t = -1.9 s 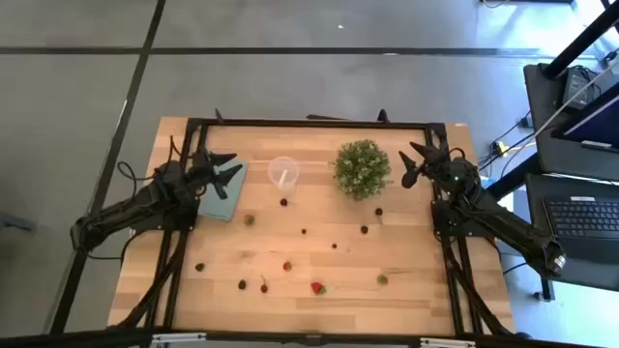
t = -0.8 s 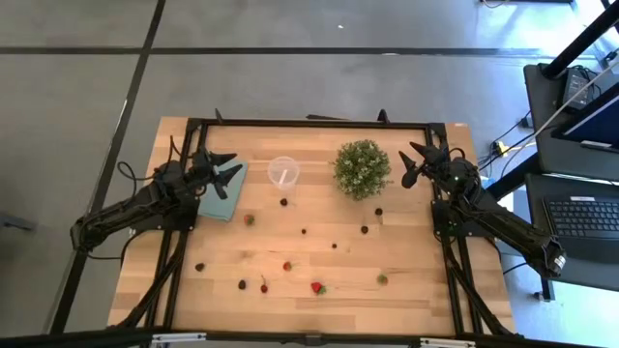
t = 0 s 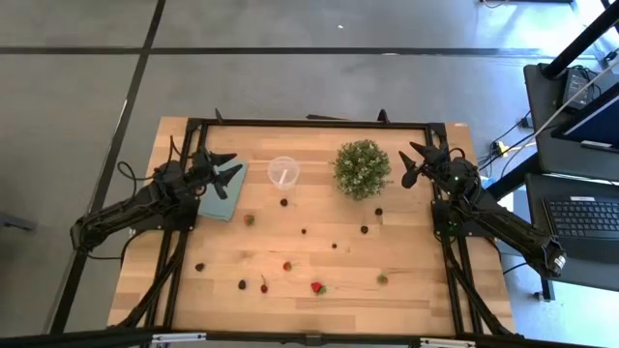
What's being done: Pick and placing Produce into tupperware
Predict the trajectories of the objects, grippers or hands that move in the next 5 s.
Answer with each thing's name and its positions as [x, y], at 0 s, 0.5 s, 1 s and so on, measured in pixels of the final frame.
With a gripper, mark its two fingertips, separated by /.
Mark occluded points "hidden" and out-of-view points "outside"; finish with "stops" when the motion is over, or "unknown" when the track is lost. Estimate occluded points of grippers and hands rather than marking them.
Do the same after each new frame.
robot's left gripper: [237, 155]/[242, 165] [237, 155]/[242, 165] [237, 155]/[242, 165] [236, 154]/[241, 163] [227, 143]/[232, 156] [242, 147]/[243, 161] [249, 179]/[245, 193] [256, 201]/[250, 212] [258, 205]/[253, 216] [256, 201]/[248, 219] [249, 205]/[242, 222]

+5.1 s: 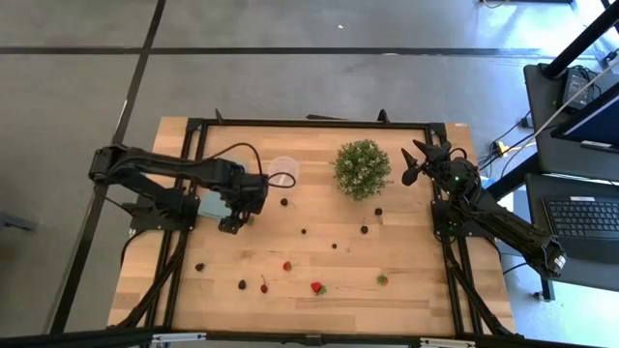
robot's left gripper: [251, 208]/[244, 225] [254, 210]/[247, 226] [253, 212]/[246, 228] [254, 212]/[247, 227] [253, 215]/[247, 228] [253, 216]/[249, 225] [260, 212]/[258, 220] [272, 175]/[271, 183] [285, 162]/[285, 171] [287, 171]/[287, 179] [285, 166]/[285, 177]

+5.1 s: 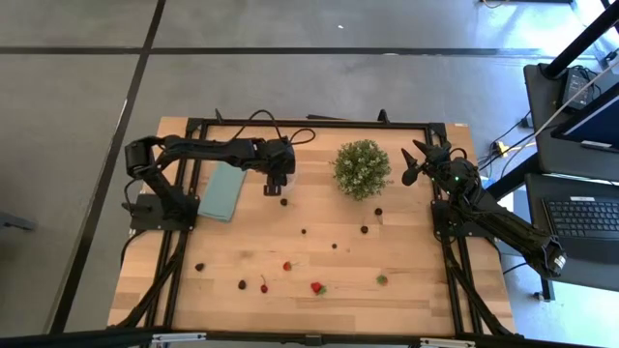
robot's left gripper: [285, 166]/[285, 177] [292, 150]/[291, 167] [285, 167]/[283, 184] [286, 192]/[286, 207] [284, 204]/[285, 218] [281, 198]/[288, 209] [277, 198]/[287, 206] [279, 201]/[289, 209] [277, 200]/[288, 205] [278, 201]/[289, 205] [285, 199]/[295, 203]

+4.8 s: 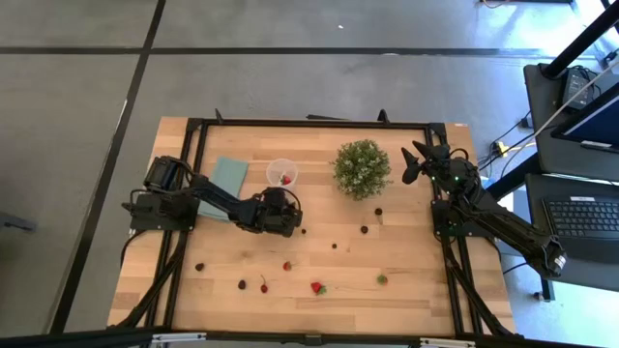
robot's left gripper: [285, 199]/[295, 203] [285, 199]/[294, 203] [287, 200]/[292, 203] [293, 202]/[299, 205] [280, 176]/[285, 179] [279, 166]/[284, 169] [277, 163]/[282, 166] [278, 166]/[284, 169] [291, 158]/[295, 161] [304, 162]/[304, 166] [306, 181]/[305, 192]

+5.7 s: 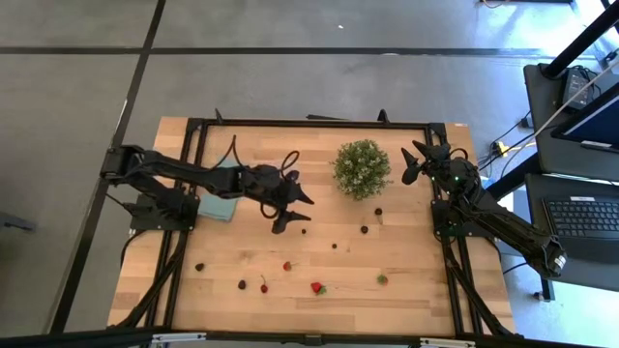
small blueberry: [304, 231] [304, 231] [304, 231] [304, 231] [304, 231] [304, 231] [304, 231] [304, 231] [302, 229] [295, 213] [285, 182]
robot's left gripper: [314, 204]/[311, 218] [300, 207]/[300, 221] [309, 223]/[309, 237] [310, 227]/[310, 240] [306, 227]/[307, 240] [307, 228]/[308, 240] [304, 228]/[305, 241] [303, 231]/[304, 237] [303, 233]/[303, 235] [299, 214]/[299, 216] [286, 178]/[286, 180]

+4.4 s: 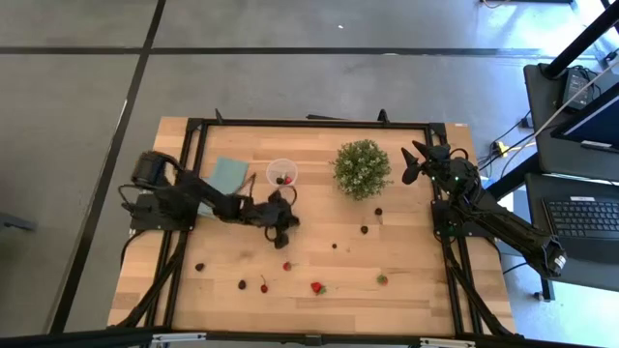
small blueberry: [297, 221] [285, 182] hidden hidden hidden hidden [281, 183] stops
robot's left gripper: [300, 220]/[300, 222] [287, 181]/[288, 182] [280, 167]/[281, 169] [279, 173]/[280, 175] [281, 170]/[284, 175] [286, 159]/[292, 171] [288, 188]/[288, 208] [282, 219]/[283, 237] [287, 246]/[286, 265] [290, 254]/[290, 272] [288, 257]/[288, 275]

